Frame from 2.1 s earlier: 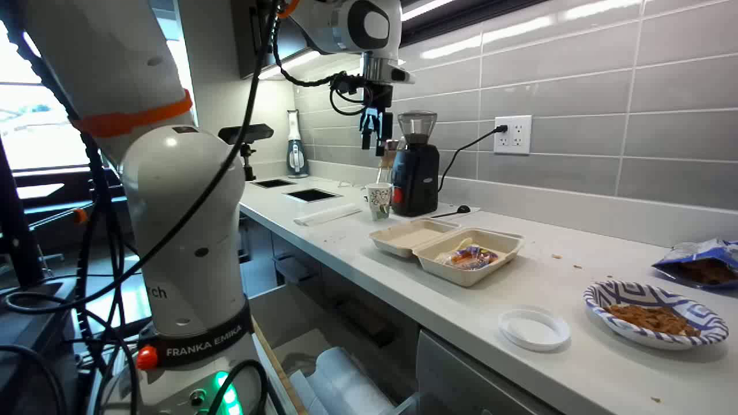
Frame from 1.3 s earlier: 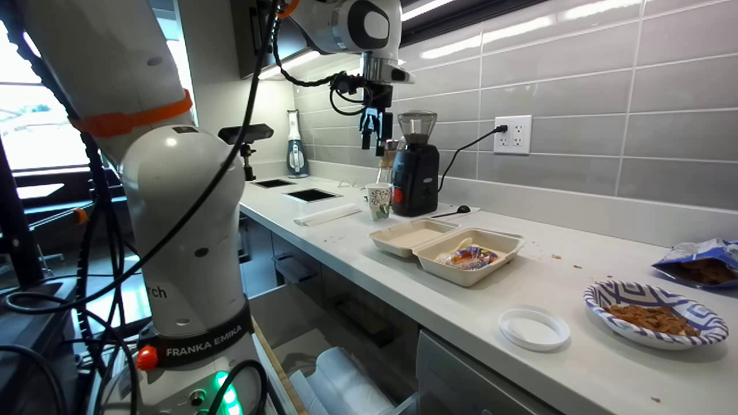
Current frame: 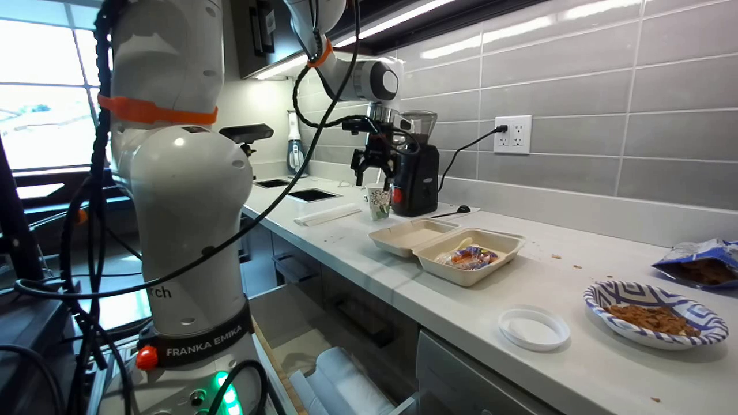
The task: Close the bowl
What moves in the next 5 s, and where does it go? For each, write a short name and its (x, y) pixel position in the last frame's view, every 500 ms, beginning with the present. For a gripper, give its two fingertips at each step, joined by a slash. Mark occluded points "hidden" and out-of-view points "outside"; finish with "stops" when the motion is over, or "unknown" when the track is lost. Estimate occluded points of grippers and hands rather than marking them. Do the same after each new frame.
gripper: (386, 191)/(360, 186) (398, 181)/(369, 183) (395, 183)/(365, 188) (393, 183)/(364, 190) (386, 187)/(360, 194) (379, 201)/(356, 207) (382, 209)/(360, 217) (385, 218)/(363, 226) (391, 223)/(369, 232) (397, 226)/(378, 236) (407, 221)/(388, 231)

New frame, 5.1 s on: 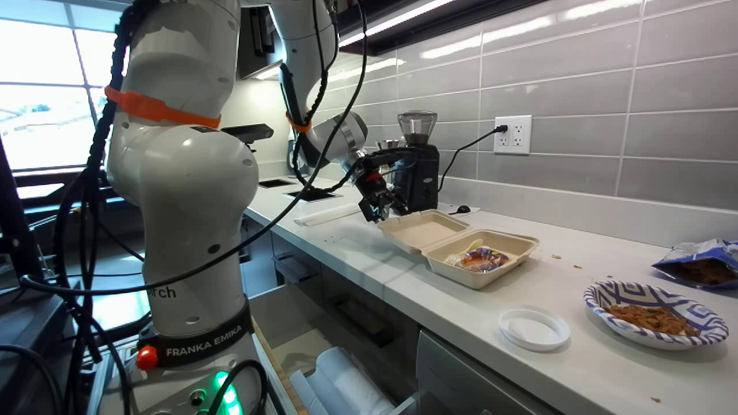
beige clamshell takeout container: (459, 248) (469, 247) (480, 247) (492, 247) (510, 247) (524, 247) (534, 247) (532, 249) (534, 249) (543, 250) (555, 251)
blue patterned paper bowl with food: (655, 315) (655, 315) (655, 315) (655, 315) (655, 315) (655, 315) (655, 315) (655, 315) (655, 315) (662, 317) (679, 323)
gripper: (408, 219)/(389, 229) (419, 207)/(400, 217) (428, 198)/(409, 207) (443, 199)/(424, 207) (459, 192)/(440, 199) (482, 184)/(463, 191) (488, 182)/(469, 189) (480, 186)/(461, 194) (480, 185)/(461, 194) (501, 180)/(484, 188) (507, 191)/(492, 198)

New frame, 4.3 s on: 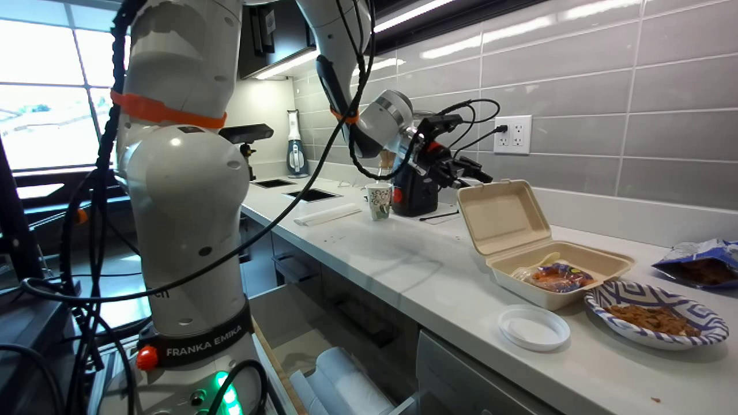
beige clamshell takeout container: (539, 249) (551, 251) (563, 252) (574, 254) (581, 255) (590, 253) (596, 256) (598, 263) (597, 270) (591, 270) (589, 268)
blue patterned paper bowl with food: (656, 315) (673, 321) (690, 327) (704, 332) (716, 337) stops
gripper: (490, 181)/(472, 190) (506, 189)/(491, 196) (514, 180)/(502, 187) (525, 174)/(512, 180) (530, 181)/(516, 187) (578, 165)/(563, 173) (617, 177)/(596, 187) (641, 200)/(608, 219) (650, 208)/(601, 234) (628, 234)/(571, 259) (609, 250)/(551, 270)

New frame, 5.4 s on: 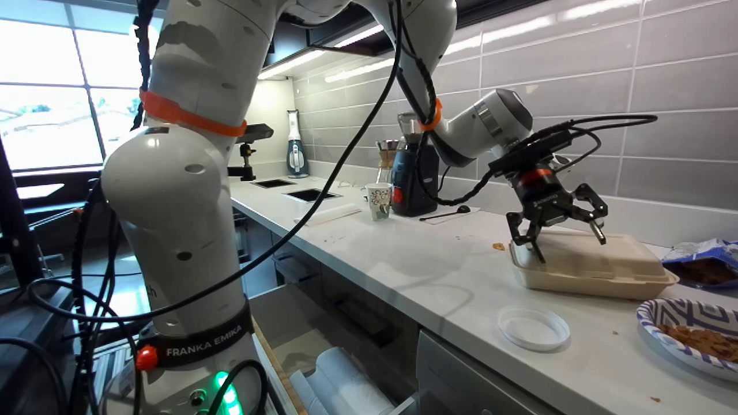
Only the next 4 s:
gripper: (603, 242)/(547, 261) (595, 230)/(542, 247) (590, 206)/(536, 225) (583, 181)/(529, 201) (566, 154)/(512, 177) (553, 146)/(499, 168) (534, 153)/(481, 166) stops

